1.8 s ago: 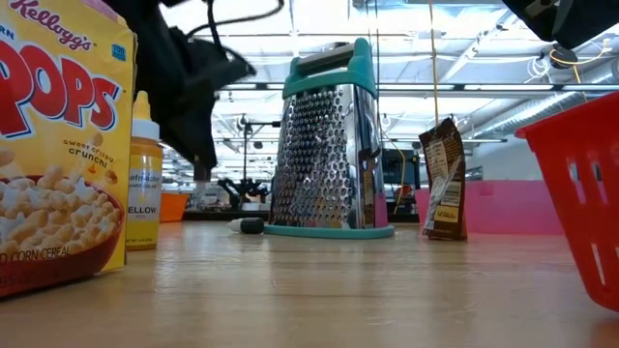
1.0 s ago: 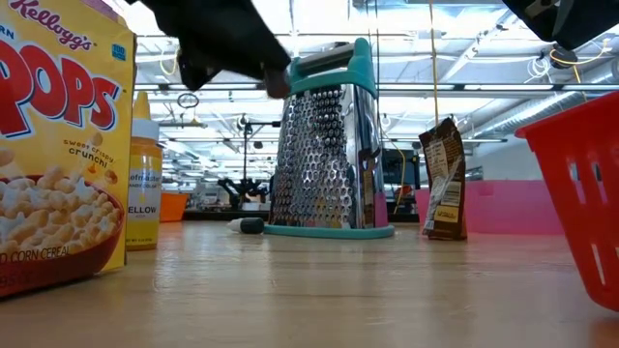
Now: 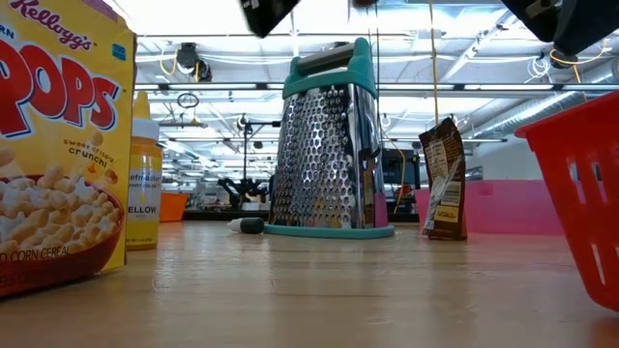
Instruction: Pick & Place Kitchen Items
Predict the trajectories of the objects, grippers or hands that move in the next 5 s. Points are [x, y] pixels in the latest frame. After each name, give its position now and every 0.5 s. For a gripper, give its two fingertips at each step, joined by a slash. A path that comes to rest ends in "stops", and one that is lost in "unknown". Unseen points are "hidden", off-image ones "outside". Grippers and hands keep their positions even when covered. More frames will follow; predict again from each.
small dark red bottle with white cap: [363, 0] hidden hidden [598, 50] hidden hidden hidden hidden hidden hidden hidden
robot's left gripper: outside outside outside outside [584, 79]/outside [566, 75]/outside [355, 125]/[363, 120] [267, 155]/[271, 162] [233, 153]/[238, 159] [225, 189]/[230, 191] [246, 183]/[250, 187]
robot's right gripper: outside/[583, 44] outside/[584, 62] outside/[574, 71] outside/[575, 71] outside/[576, 71] outside/[576, 71] outside/[577, 69] outside/[578, 69] outside/[578, 66] stops

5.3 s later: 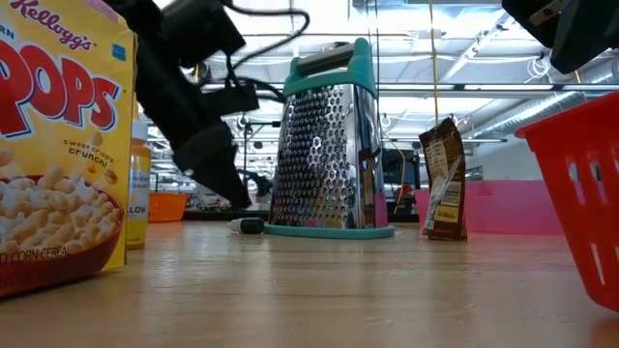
small dark green bottle with white cap: [247, 225] [246, 225] [238, 218] [226, 205] hidden hidden hidden hidden hidden hidden hidden
yellow candy color bottle: [126, 177] [126, 177] [124, 177] [121, 177] [118, 177] [115, 177] stops
robot's left gripper: [245, 199]/[250, 207] [245, 229]/[248, 239] [241, 240]/[241, 243] [239, 213]/[239, 214] [228, 164]/[228, 163] [257, 73]/[256, 67] outside outside outside outside outside

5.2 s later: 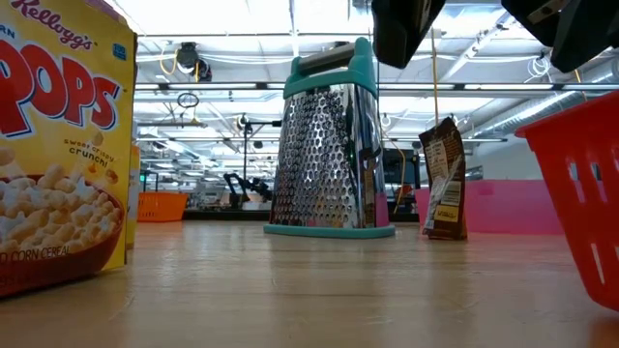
yellow Corn Pops cereal box: [50, 137] [50, 137] [50, 137] [50, 137] [50, 137] [50, 137] [50, 137] [50, 137] [49, 130] [47, 118] [95, 87]
robot's left gripper: outside outside outside outside outside outside outside outside [61, 51]/outside [14, 109]/[14, 70] [60, 6]/outside
robot's right gripper: outside/[577, 63] outside/[577, 63] outside/[576, 63] outside/[576, 57] outside/[575, 54] outside/[575, 54] outside/[575, 54] outside/[575, 54] outside/[575, 54] outside/[575, 54] outside/[572, 50]

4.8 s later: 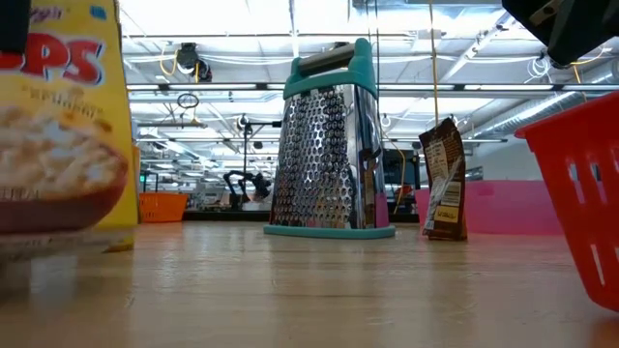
yellow Corn Pops cereal box: [46, 111] [167, 50] [268, 2] [287, 4] [295, 24] [303, 21] [311, 20] [318, 22] [362, 14] [437, 1] [472, 22]
robot's left gripper: [26, 69]/[25, 52] outside outside outside outside outside outside [285, 14]/outside outside outside [233, 38]/[243, 14]
robot's right gripper: outside/[574, 54] outside outside outside outside outside/[300, 18] outside outside outside outside outside

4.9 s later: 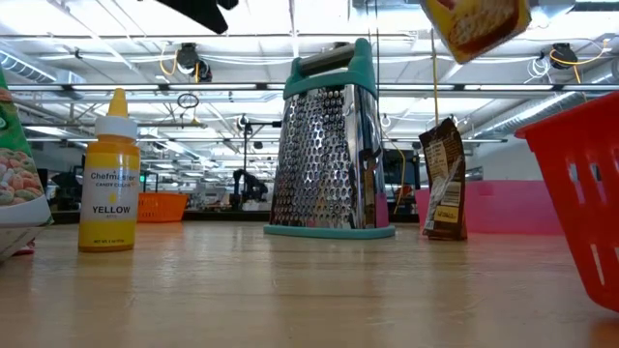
yellow Corn Pops cereal box: [468, 2] [486, 102] [482, 126] [467, 144] [454, 161] [452, 168] [450, 176] [449, 183] [454, 188] [459, 189] [459, 189]
robot's left gripper: [231, 32]/[240, 8] [258, 29]/outside [276, 21]/outside [286, 34]/[302, 10] [294, 50]/[311, 34] [297, 56]/[314, 42] stops
robot's right gripper: outside [478, 85]/[482, 86] [473, 111]/[479, 111] [453, 142]/[458, 142] [448, 150]/[453, 150] [440, 163]/[446, 163] [435, 164]/[444, 164] [432, 161]/[446, 161] [430, 134]/[444, 136] [424, 82]/[429, 92] [451, 50]/[444, 70]

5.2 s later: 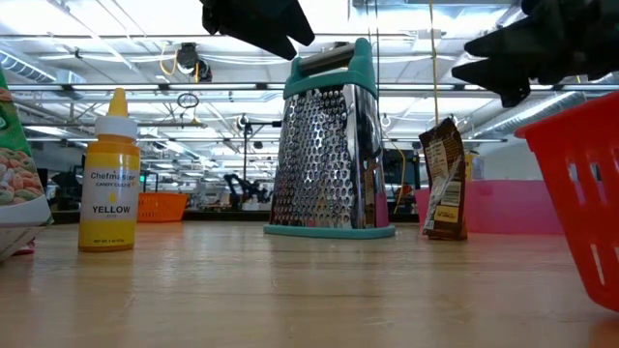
brown snack pouch: [444, 180] [444, 180] [444, 180] [444, 180] [440, 173] [430, 157] [450, 38] [446, 7] [436, 2] [431, 0] [430, 0]
robot's left gripper: [297, 56]/[314, 42] [297, 57]/[314, 42] [295, 57]/[312, 42] [295, 57]/[312, 41] [295, 57]/[313, 41] [295, 57]/[313, 41] [327, 12]/outside outside outside outside outside
robot's right gripper: [466, 50]/[454, 71] [464, 59]/[457, 76] [459, 79]/[457, 90] [456, 118]/[458, 120] [447, 145]/[450, 145] [453, 130]/[453, 130] [475, 3]/[475, 3] outside outside outside outside

